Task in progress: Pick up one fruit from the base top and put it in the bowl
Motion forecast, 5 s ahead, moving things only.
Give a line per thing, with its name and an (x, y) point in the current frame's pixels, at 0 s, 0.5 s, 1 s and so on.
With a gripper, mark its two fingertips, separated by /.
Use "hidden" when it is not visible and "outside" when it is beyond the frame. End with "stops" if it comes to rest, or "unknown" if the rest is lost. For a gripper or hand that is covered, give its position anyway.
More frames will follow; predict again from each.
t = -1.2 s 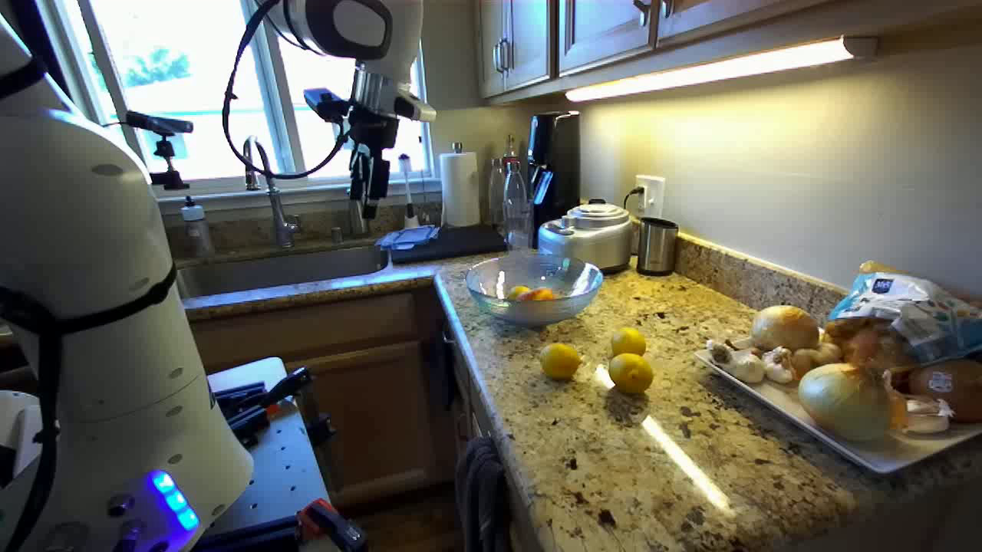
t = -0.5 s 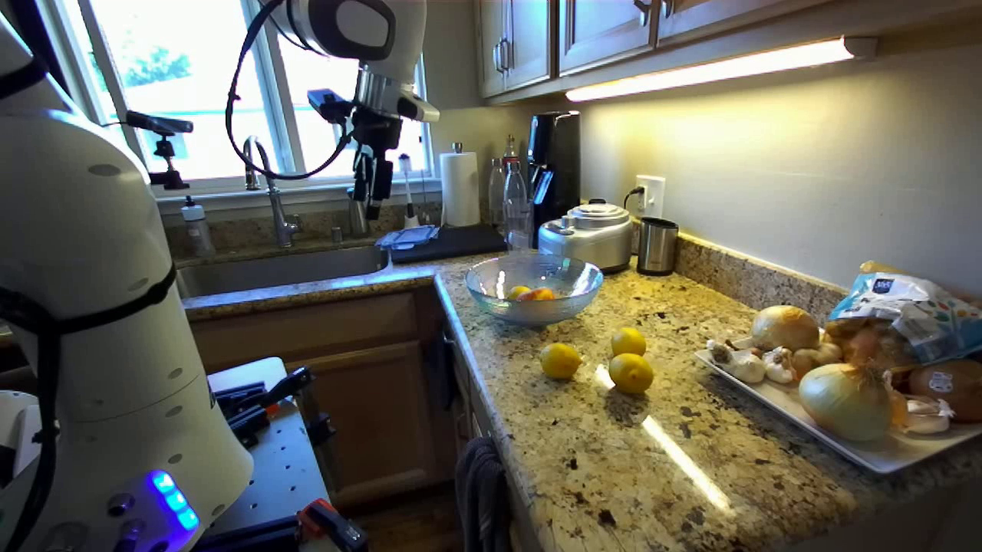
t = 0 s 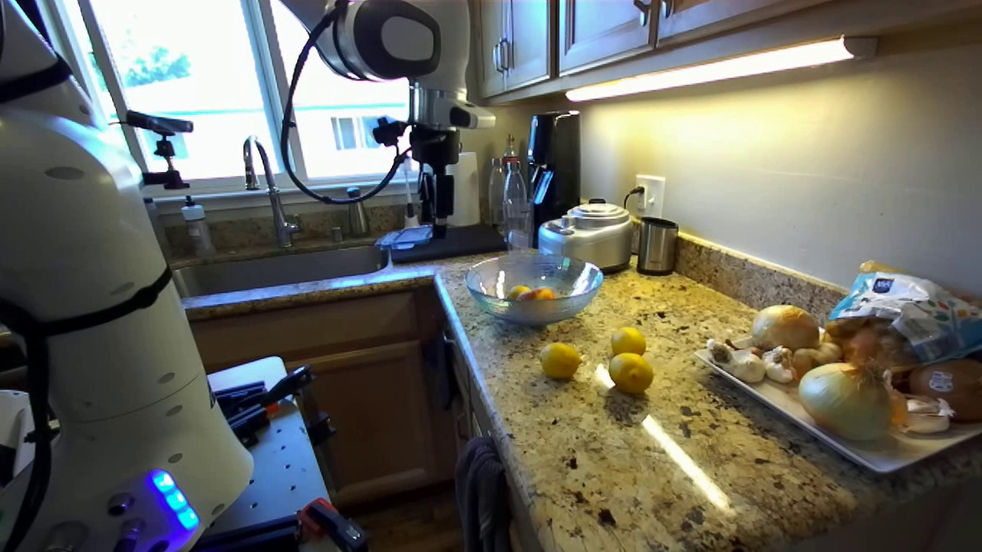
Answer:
yellow lemon: (560, 362) (560, 362) (560, 362) (560, 362) (560, 362) (560, 362) (560, 362) (560, 362) (560, 362) (561, 352) (562, 341)
gripper: (440, 237)/(428, 221) (486, 248)/(474, 236) (491, 252)/(482, 241) (528, 287)/(531, 267) (535, 341)/(553, 318) (536, 345)/(555, 323) (545, 352)/(564, 326) (550, 371)/(569, 344) (550, 382)/(569, 354) (556, 381)/(569, 362) (558, 378)/(570, 359)

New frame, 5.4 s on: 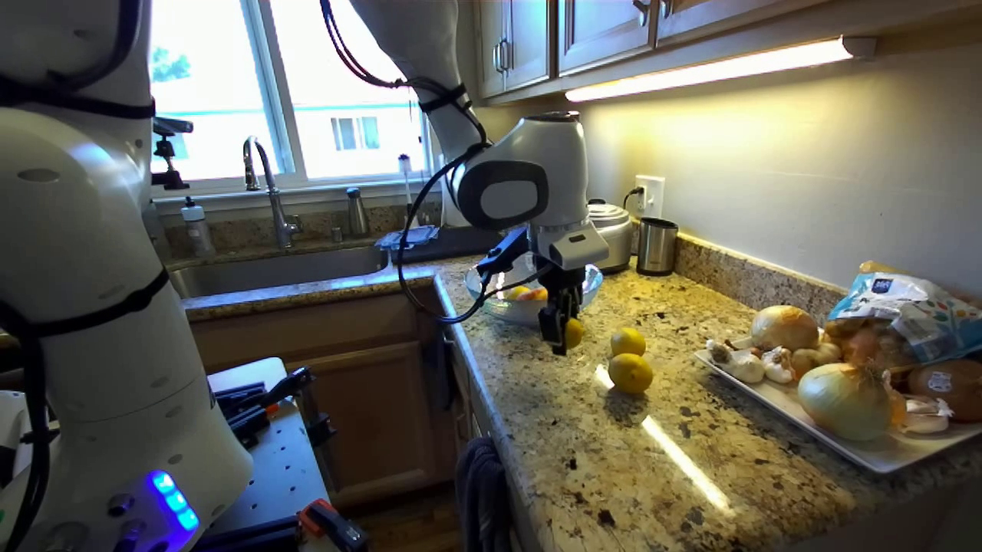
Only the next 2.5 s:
yellow lemon: (563, 333) (553, 285) (536, 261) (530, 261) (531, 276) (536, 284)
gripper: (562, 351)/(571, 332) (557, 301)/(560, 283) (541, 269)/(538, 254) (536, 271)/(528, 258) (538, 285)/(528, 273) (553, 275)/(536, 259)

